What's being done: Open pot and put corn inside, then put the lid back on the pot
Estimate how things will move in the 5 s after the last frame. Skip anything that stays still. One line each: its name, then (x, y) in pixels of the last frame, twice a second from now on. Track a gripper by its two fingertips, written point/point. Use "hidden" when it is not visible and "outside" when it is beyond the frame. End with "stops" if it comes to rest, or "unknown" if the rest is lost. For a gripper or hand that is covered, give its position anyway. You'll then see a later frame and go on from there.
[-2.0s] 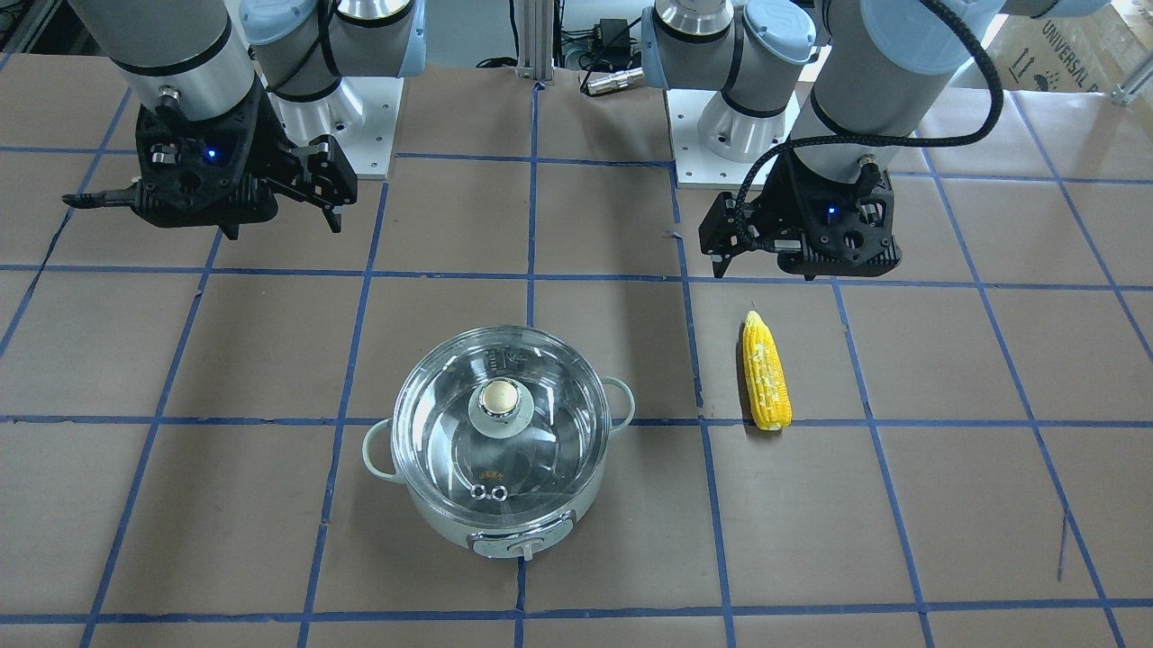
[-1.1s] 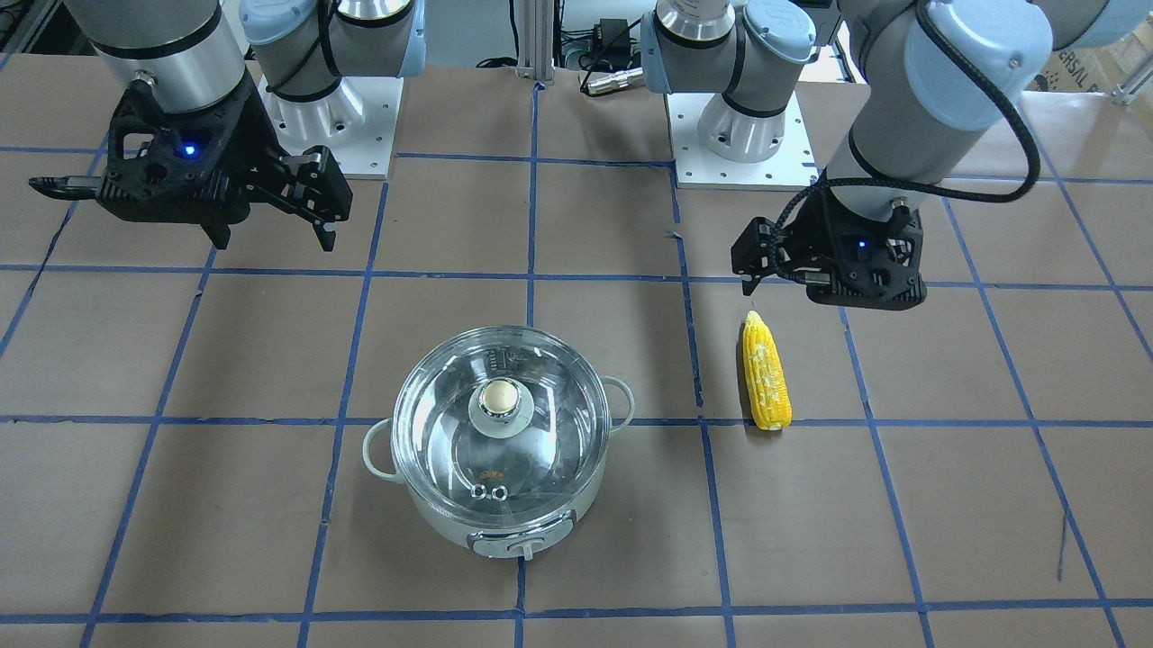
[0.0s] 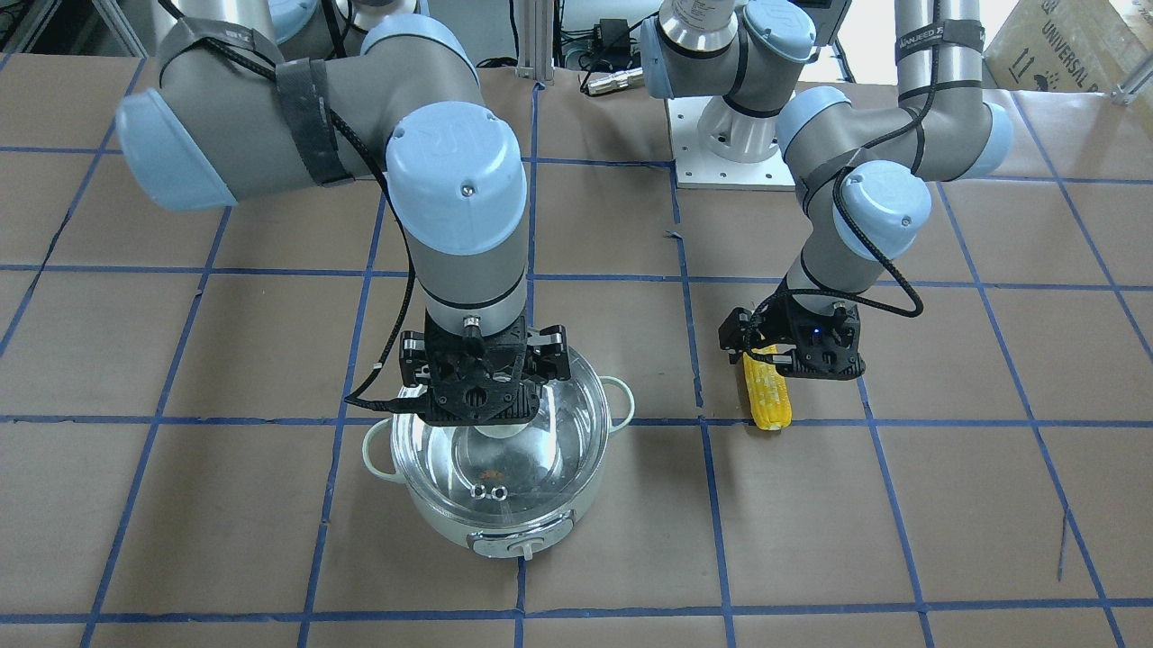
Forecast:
glass pot lid with knob: (501, 421) (501, 421) (501, 421) (501, 421) (501, 421) (439, 408) (344, 387) (242, 365) (133, 341) (89, 331) (93, 330)
yellow corn cob: (766, 373) (766, 373) (766, 373) (766, 373) (767, 374) (761, 360) (751, 338) (703, 336) (611, 356) (558, 377) (534, 397)
robot's left gripper: (799, 361)/(735, 359) (796, 384)/(733, 381) (807, 388)/(746, 386) (804, 389)/(746, 388) (790, 389)/(750, 389) (785, 392)/(771, 393) (793, 367)/(777, 368) (690, 324)/(671, 324) (604, 365)/(586, 365) (562, 390)/(547, 391) (549, 400)/(535, 401)
robot's right gripper: (531, 392)/(444, 394) (535, 398)/(454, 400) (530, 409)/(456, 410) (527, 406)/(462, 407) (518, 407)/(475, 408) (518, 402)/(472, 403) (432, 369)/(380, 371) (175, 319)/(115, 322) (96, 302)/(39, 305) (102, 303)/(47, 305) (108, 303)/(53, 305)

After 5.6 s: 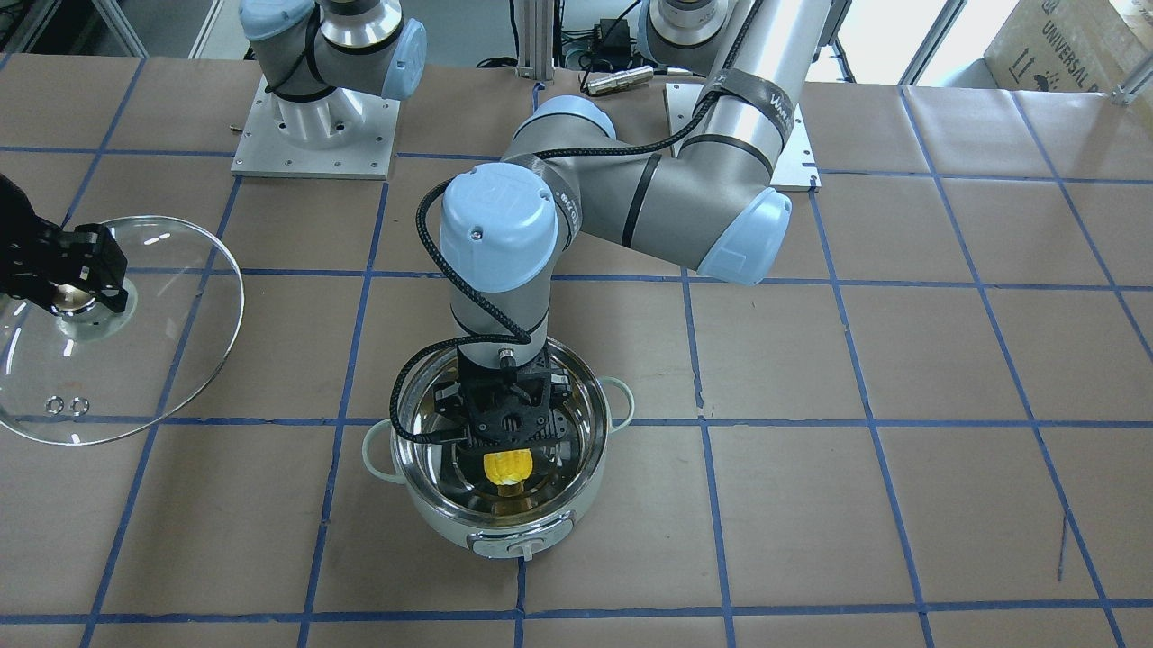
glass pot lid with knob: (97, 329) (107, 332) (117, 334) (127, 337) (243, 368) (358, 398) (472, 428) (481, 428) (490, 428) stops
yellow corn cob: (506, 419) (502, 428) (498, 436) (494, 445) stops
robot's left gripper: (515, 432)/(500, 434) (526, 431)/(493, 435) (558, 413)/(480, 422) (688, 377)/(604, 372) (823, 292)/(742, 288) (830, 272)/(751, 268) (831, 271)/(752, 268) (830, 277)/(751, 273) (832, 274)/(753, 271) (827, 273)/(748, 275) (811, 243)/(732, 246)
robot's right gripper: (114, 303)/(60, 305) (115, 303)/(61, 306) (114, 303)/(60, 305) (146, 309)/(89, 309) (365, 351)/(313, 351) (482, 398)/(434, 399) (500, 415)/(454, 417) (514, 421)/(469, 424) (523, 420)/(479, 422) (521, 415)/(477, 417) (520, 407)/(476, 409)

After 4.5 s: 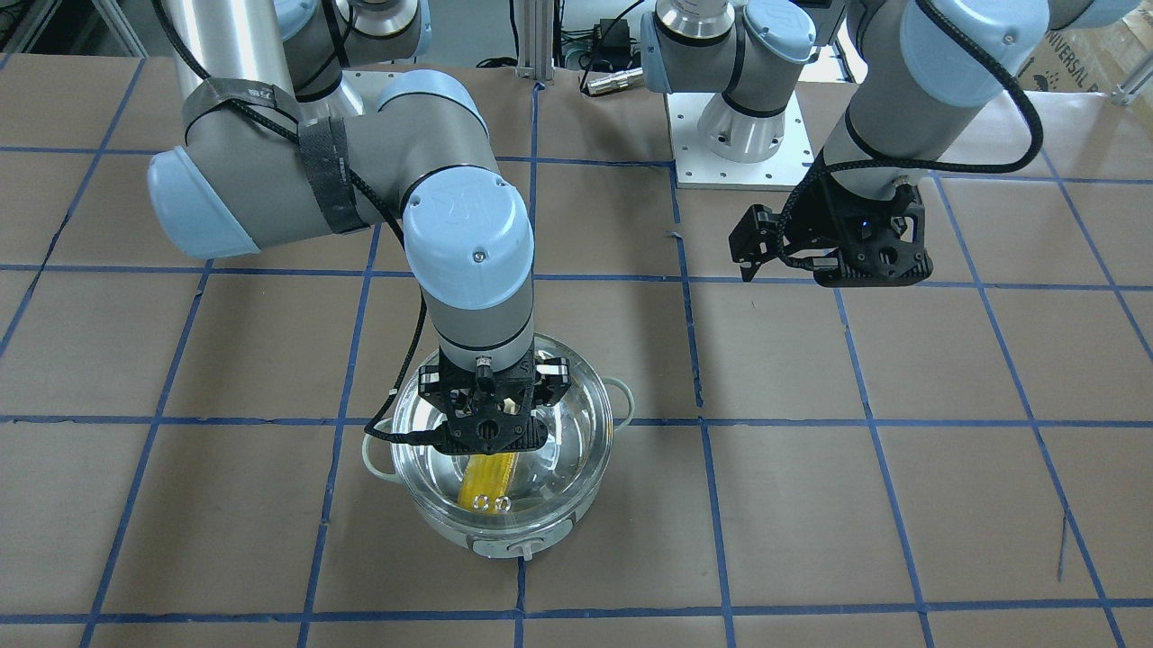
robot's left gripper: (827, 273)/(748, 275) (811, 243)/(732, 246) (803, 257)/(726, 261) (803, 268)/(727, 277) (809, 277)/(730, 278) stops
robot's right gripper: (521, 415)/(477, 417) (520, 407)/(476, 410) (520, 408)/(476, 410) (518, 408)/(474, 410) (519, 405)/(475, 406) (524, 409)/(472, 411) (498, 419)/(408, 423) (286, 287)/(175, 295) (273, 235)/(168, 240) (319, 244)/(218, 251) (324, 253)/(223, 260)

